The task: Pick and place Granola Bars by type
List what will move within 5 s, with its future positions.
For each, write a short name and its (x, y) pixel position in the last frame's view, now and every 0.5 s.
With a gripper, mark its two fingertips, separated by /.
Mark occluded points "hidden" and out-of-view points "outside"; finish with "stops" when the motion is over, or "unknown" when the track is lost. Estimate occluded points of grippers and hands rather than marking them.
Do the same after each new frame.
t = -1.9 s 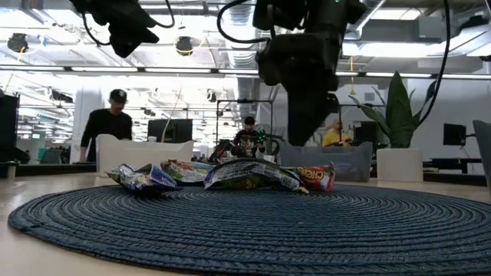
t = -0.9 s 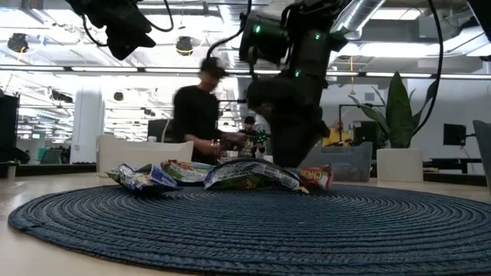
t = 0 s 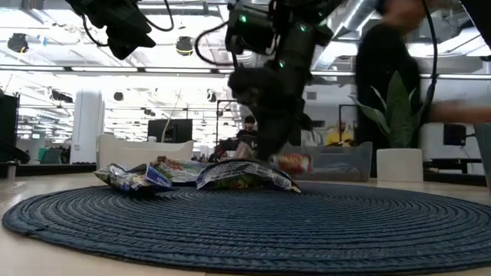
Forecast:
red Chewy granola bar: (281, 163) (289, 120) (305, 110) (309, 130) (313, 149) (316, 165) (315, 169) stops
robot's left gripper: (155, 45)/(151, 32) (155, 45)/(152, 33) (157, 47)/(154, 35) (157, 49)/(156, 37) (161, 48)/(161, 36) (163, 47)/(163, 36) (163, 47)/(163, 36) (158, 52)/(158, 40) (150, 53)/(149, 41) stops
robot's right gripper: (263, 162)/(263, 163) (287, 120)/(287, 120) (300, 110)/(300, 110) (314, 118)/(314, 118) (308, 131)/(309, 131) (296, 129)/(303, 130) (263, 89)/(268, 95) (221, 73)/(224, 82) (215, 140)/(218, 141) (231, 149)/(233, 149) (234, 164)/(235, 164)

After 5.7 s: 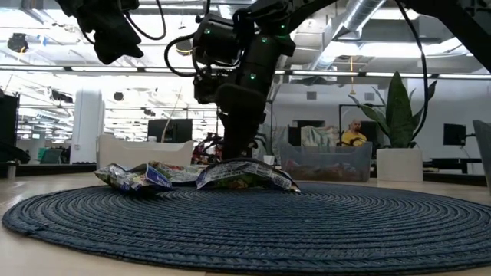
teal and red granola bar: (185, 171) (185, 172) (186, 171) (190, 160) (209, 166) (247, 155) (285, 144) (317, 143) (319, 163) stops
round blue woven placemat: (259, 224) (259, 224) (261, 223) (265, 219) stops
robot's right gripper: (226, 167)/(227, 166) (225, 175)/(226, 174) (227, 176)/(227, 176) (220, 155)/(220, 155) (239, 158)/(239, 158) (275, 121)/(275, 121) (321, 119)/(321, 119) (321, 120)/(325, 120) (263, 105)/(267, 110) (229, 129)/(227, 133) (232, 168)/(230, 169)

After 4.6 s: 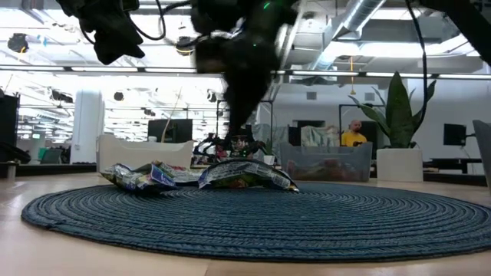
teal and red granola bar: (186, 175) (189, 173) (192, 172) (192, 172) (193, 173) (193, 174) (193, 174) (195, 170) (217, 151) (267, 124) (301, 123)
blue and yellow granola bar: (140, 178) (143, 178) (148, 177) (149, 177) (150, 177) (150, 177) (150, 177) (153, 177) stops
blue and green granola bar: (248, 175) (254, 175) (255, 175) (256, 175) (256, 175) (257, 175) (257, 175) (260, 175) (264, 176) stops
round blue woven placemat: (265, 219) (267, 214) (269, 210) (270, 210) (271, 210) (272, 210) (272, 210) (275, 211) (279, 212) stops
robot's right gripper: (234, 141)/(231, 144) (231, 173)/(229, 173) (232, 175)/(231, 174) (212, 148)/(212, 148) (209, 146)/(210, 148) (204, 147)/(207, 149) (220, 177)/(221, 176) (222, 180)/(223, 180) (231, 140)/(231, 140) (283, 117)/(285, 118) (309, 116)/(312, 116)

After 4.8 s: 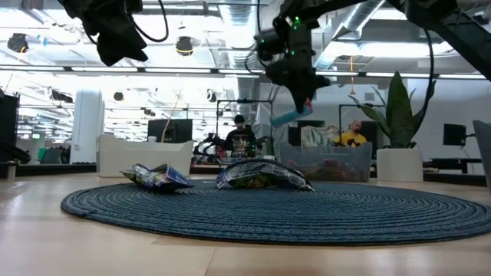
teal and red granola bar: (292, 114) (315, 135) (327, 153) stops
blue and yellow granola bar: (156, 178) (156, 178) (156, 178) (156, 178) (156, 178) (156, 178) (156, 178) (156, 178) (158, 178) (169, 177) (183, 164)
robot's left gripper: (147, 59)/(146, 48) (151, 56)/(149, 44) (151, 56)/(149, 44) (151, 56)/(151, 45) (158, 56)/(159, 43) (162, 90)/(162, 75) (158, 132)/(154, 121) (144, 163)/(133, 159) (160, 160)/(141, 161) (164, 184)/(140, 190) (182, 167)/(176, 168)
robot's right gripper: (300, 111)/(302, 111) (322, 128)/(325, 128) (318, 130)/(325, 130) (296, 82)/(301, 87) (322, 14)/(319, 33) (378, 10)/(367, 33) (368, 19)/(359, 41) (374, 9)/(363, 33) stops

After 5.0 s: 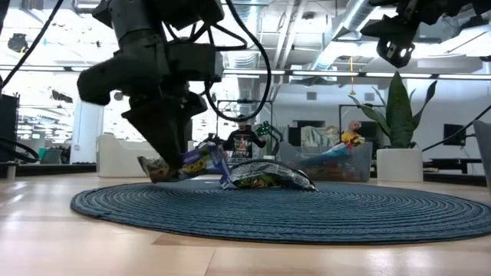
blue and yellow granola bar: (183, 164) (255, 102) (304, 34) (311, 21) (319, 8) hidden hidden hidden hidden hidden hidden
robot's left gripper: (182, 167)/(176, 168) (253, 108)/(255, 106) (307, 33)/(310, 30) (319, 14)/(320, 10) outside outside (321, 14)/outside (309, 37)/(322, 13) (308, 40)/(319, 15) (302, 48)/(314, 25) (293, 59)/(307, 40)
robot's right gripper: (371, 9)/(362, 33) (368, 13)/(360, 35) (343, 4)/(339, 25) outside/(326, 20) outside/(316, 6) outside outside outside outside outside outside

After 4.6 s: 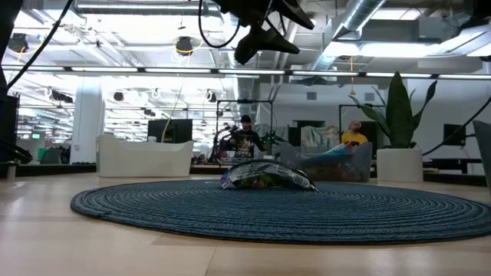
small dark green granola bar: hidden hidden hidden hidden hidden hidden hidden (290, 110) (296, 48) hidden hidden
robot's left gripper: (300, 51)/(312, 29) (284, 69)/(299, 52) (248, 112)/(265, 103) (238, 167)/(257, 162) (250, 184)/(269, 178) (252, 183)/(260, 181) (264, 167)/(269, 166) (288, 117)/(292, 115) (307, 33)/(311, 28) outside outside
robot's right gripper: outside outside outside/(449, 40) (414, 4)/(402, 38) (413, 5)/(401, 39) (379, 57)/(381, 71) (381, 50)/(381, 61) (404, 1)/(395, 20) (393, 5)/(387, 23) outside outside

